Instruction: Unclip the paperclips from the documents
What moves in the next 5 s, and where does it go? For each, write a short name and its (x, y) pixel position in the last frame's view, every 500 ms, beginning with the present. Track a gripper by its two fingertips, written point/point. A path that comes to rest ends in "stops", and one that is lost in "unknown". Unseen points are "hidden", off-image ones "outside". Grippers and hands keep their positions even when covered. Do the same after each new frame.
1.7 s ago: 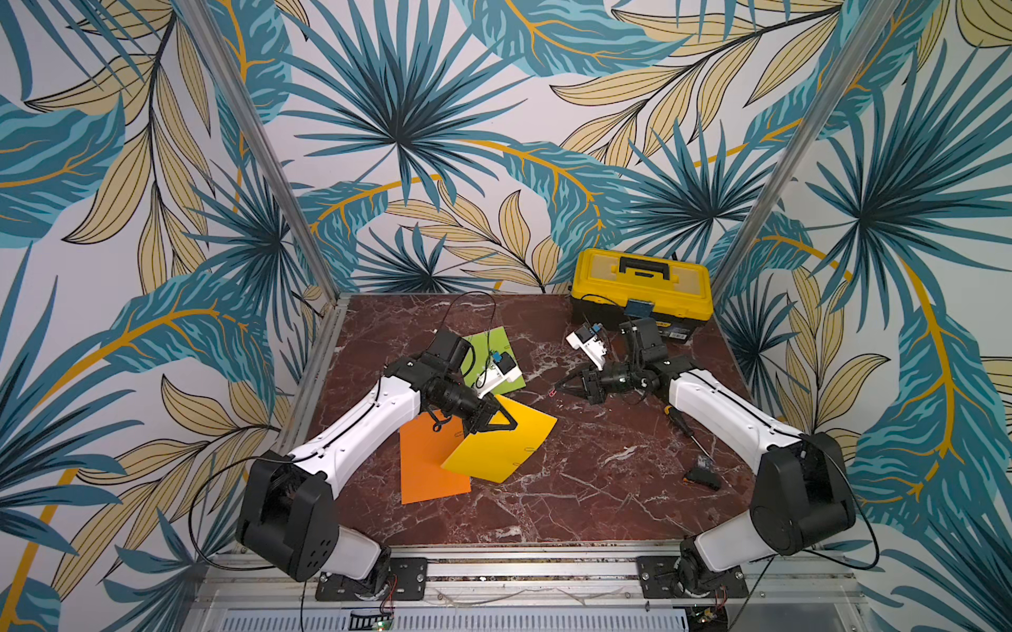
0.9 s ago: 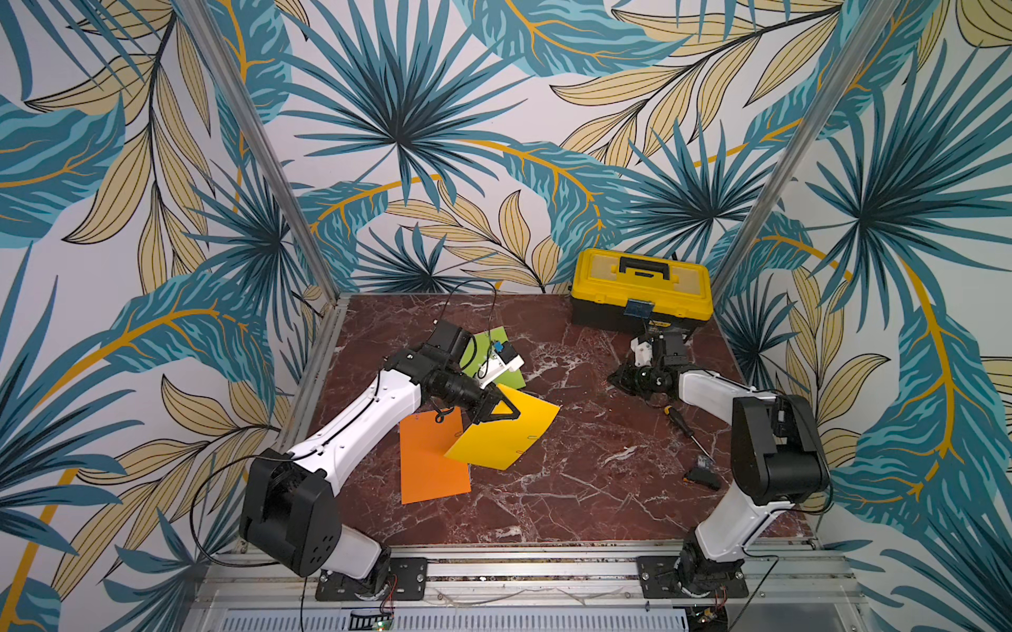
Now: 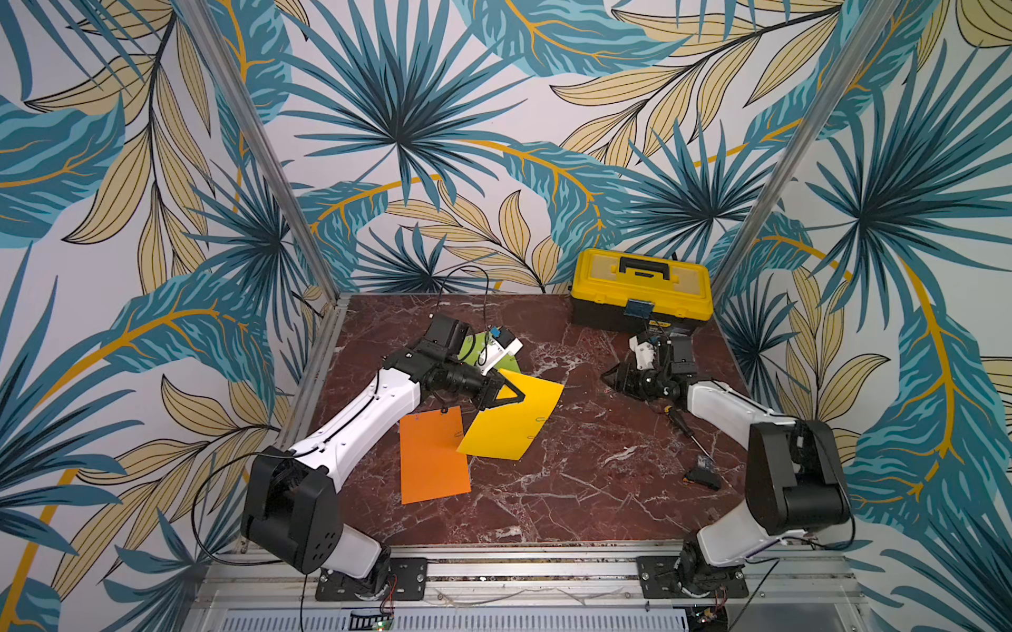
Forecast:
yellow paper sheet: (511, 414) (521, 404) (532, 394) (542, 384) (544, 386) (546, 388) (546, 387) (535, 383) stops
small paperclip: (542, 419) (551, 408) (560, 397) (569, 386) (572, 388) (575, 385) (576, 383) (563, 377) stops
small paperclip: (531, 436) (542, 426) (553, 416) (564, 406) (569, 410) (572, 406) (574, 404) (562, 399) stops
robot's left gripper: (523, 396)/(523, 396) (534, 369)/(534, 369) (544, 366)/(544, 366) (545, 364)/(545, 364) (543, 367)/(545, 369) (542, 377)/(543, 377) (542, 375)/(542, 375) (530, 370)/(530, 370) stops
robot's right gripper: (601, 377)/(613, 381) (578, 381)/(585, 372) (562, 373)/(564, 362) (560, 367)/(560, 366) (561, 365)/(561, 365) (561, 362)/(561, 362) (561, 368)/(563, 362) (562, 376)/(563, 369) stops

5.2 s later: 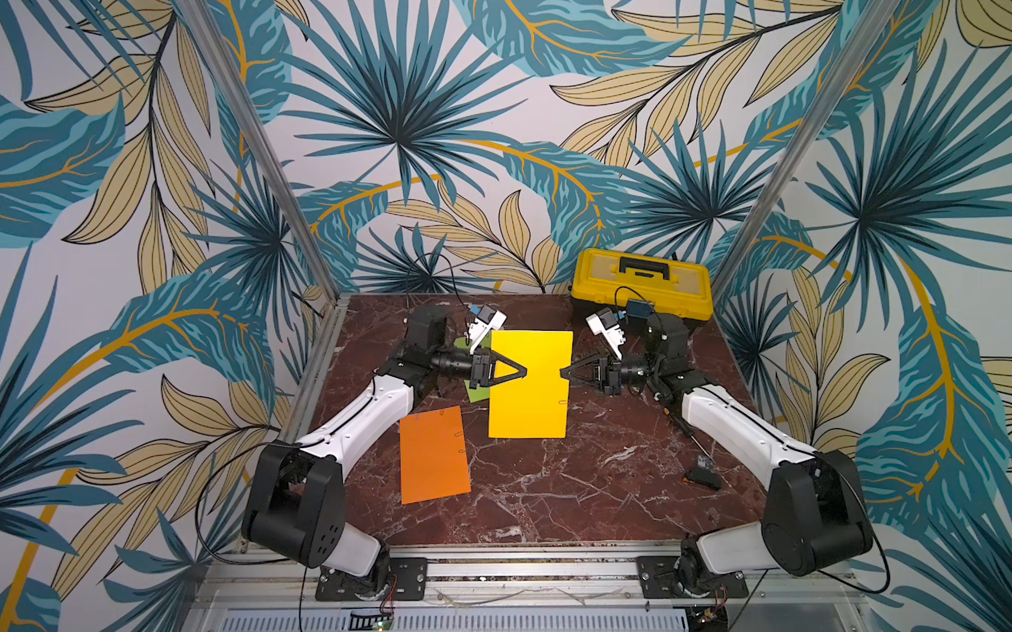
small paperclip: (563, 378) (561, 378) (562, 379) (563, 378) (563, 379) (584, 392) (598, 404) hidden hidden hidden hidden
robot's right gripper: (562, 373)/(562, 372) (562, 375)/(562, 374) (562, 380)/(561, 380) (561, 381)/(561, 381) (562, 380)/(562, 380) (588, 393)/(589, 393) (601, 405)/(601, 405) (602, 405)/(610, 408) (597, 394)/(608, 396) (565, 380)/(572, 374) (549, 381)/(551, 371)

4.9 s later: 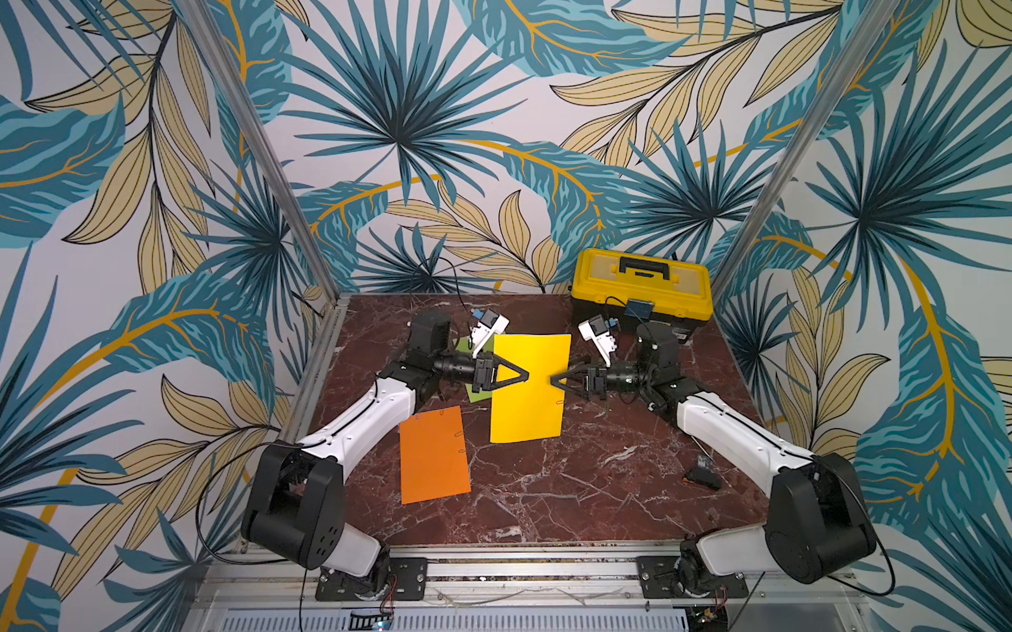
yellow paper sheet: (530, 387) (530, 387) (530, 387) (531, 382) (533, 377) (536, 370) (536, 365) (533, 364) stops
robot's right gripper: (552, 381)/(555, 371) (549, 380)/(549, 375) (549, 379)/(549, 379) (550, 374)/(550, 374) (552, 368)/(552, 368) (554, 363)/(554, 363) (555, 360)/(555, 360) (556, 374)/(556, 369) (557, 387)/(557, 382) stops

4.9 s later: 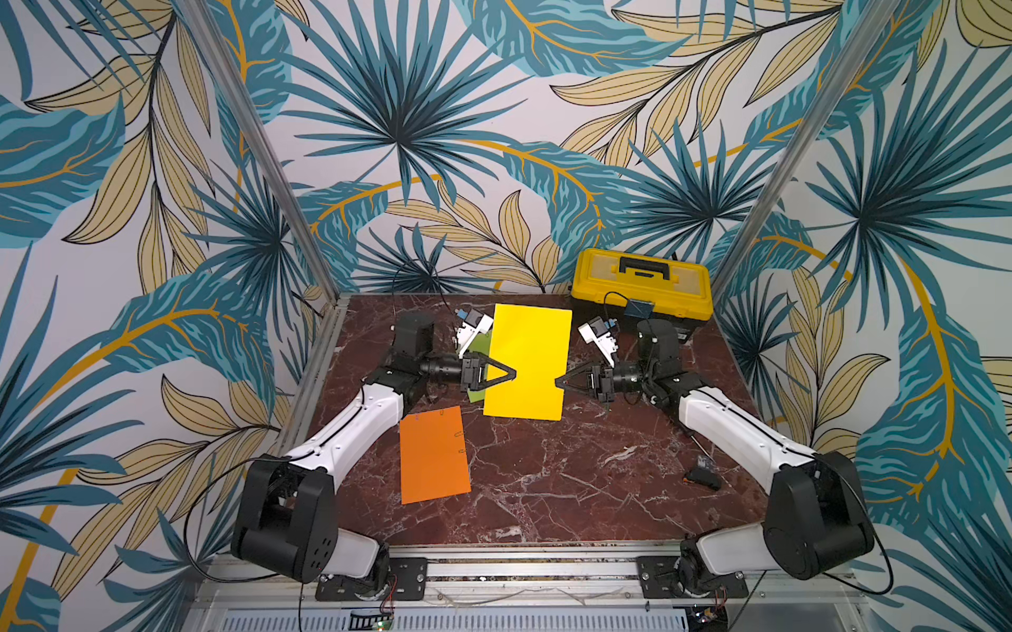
small paperclip: (558, 386) (558, 386) (558, 386) (558, 386) (558, 387) (558, 386) (564, 382) (576, 387) (588, 402) (598, 420) hidden
robot's right gripper: (557, 383)/(557, 382) (557, 382)/(557, 382) (558, 382)/(558, 382) (558, 382)/(558, 382) (558, 383)/(558, 383) (558, 384)/(558, 383) (564, 382)/(564, 381) (572, 381)/(572, 381) (593, 405)/(593, 405) (600, 421)/(600, 421) (601, 419)/(608, 423)

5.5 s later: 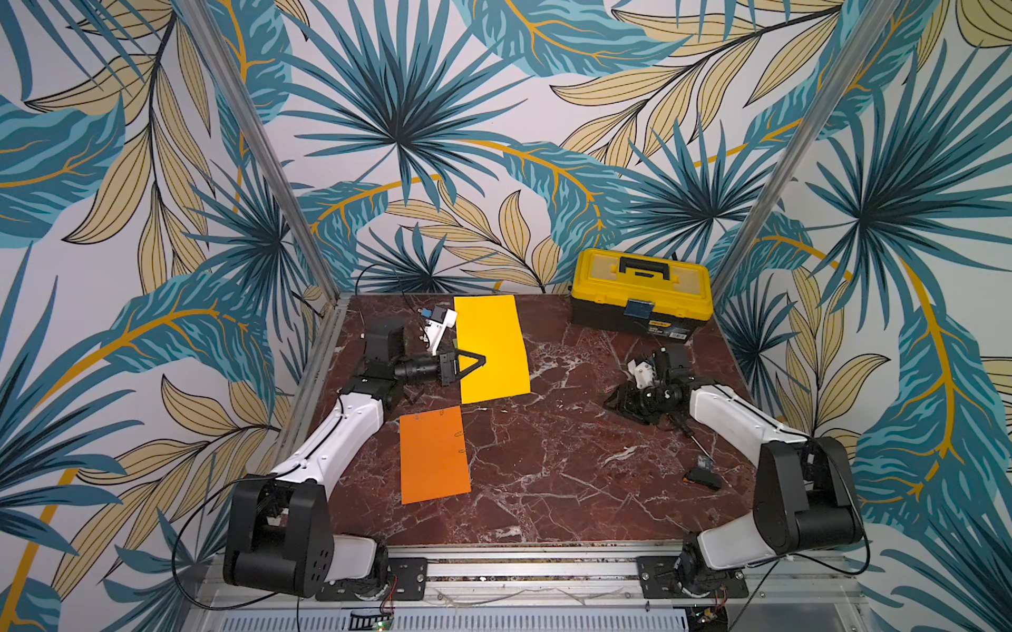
yellow paper sheet: (492, 349) (446, 340) (413, 353) (403, 357) (407, 364) stops
green paper sheet: hidden (489, 363) (489, 363) (489, 363) (489, 363) (489, 363) (489, 363) (489, 363) (489, 363) (515, 390) (544, 435)
robot's left gripper: (483, 359)/(483, 359) (441, 346)/(441, 346) (415, 359)/(415, 359) (400, 360)/(400, 360) (389, 380)/(397, 371) (370, 385)/(390, 368) (428, 366)/(452, 358) (478, 360)/(501, 357) (488, 371)/(510, 368) (511, 396)/(533, 396) (541, 448)/(562, 454)
robot's right gripper: (604, 405)/(616, 411) (599, 398)/(612, 404) (596, 399)/(609, 405) (595, 399)/(608, 405) (594, 398)/(606, 404) (587, 397)/(601, 402) (582, 396)/(596, 402) (581, 400)/(595, 405) (582, 405)/(595, 410) (584, 406)/(598, 410) (586, 413)/(601, 417)

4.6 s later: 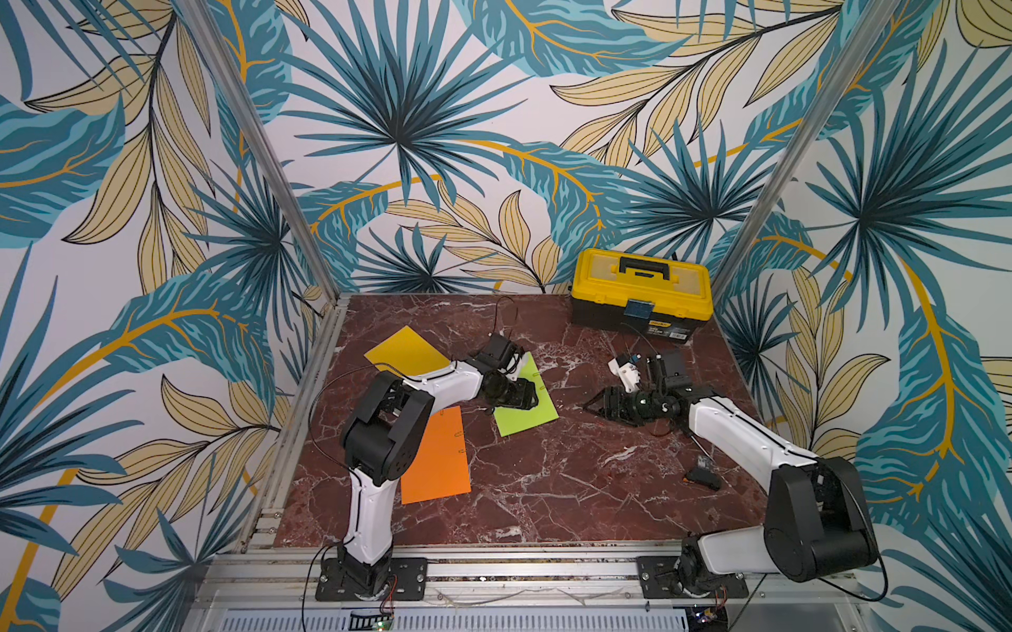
green paper sheet: (520, 395) (550, 446) (544, 453) (544, 453) (544, 453) (544, 453) (545, 453) (545, 454) (544, 457) (544, 453) (551, 438)
robot's left gripper: (516, 405)/(537, 406) (544, 457)/(565, 463) (539, 448)/(565, 455) (507, 431)/(533, 429) (505, 432)/(529, 429) (508, 429)/(528, 426) (514, 430)/(528, 428) (515, 430)/(528, 428) (515, 430)/(528, 428) (515, 430)/(528, 428) (495, 423)/(516, 418)
robot's right gripper: (584, 408)/(598, 412) (587, 413)/(601, 416) (589, 418)/(604, 422) (588, 415)/(603, 419) (576, 419)/(592, 423) (571, 422)/(586, 426) (560, 419)/(575, 421) (557, 418)/(570, 421) (560, 422)/(567, 424) (564, 423)/(564, 423) (564, 410)/(564, 410)

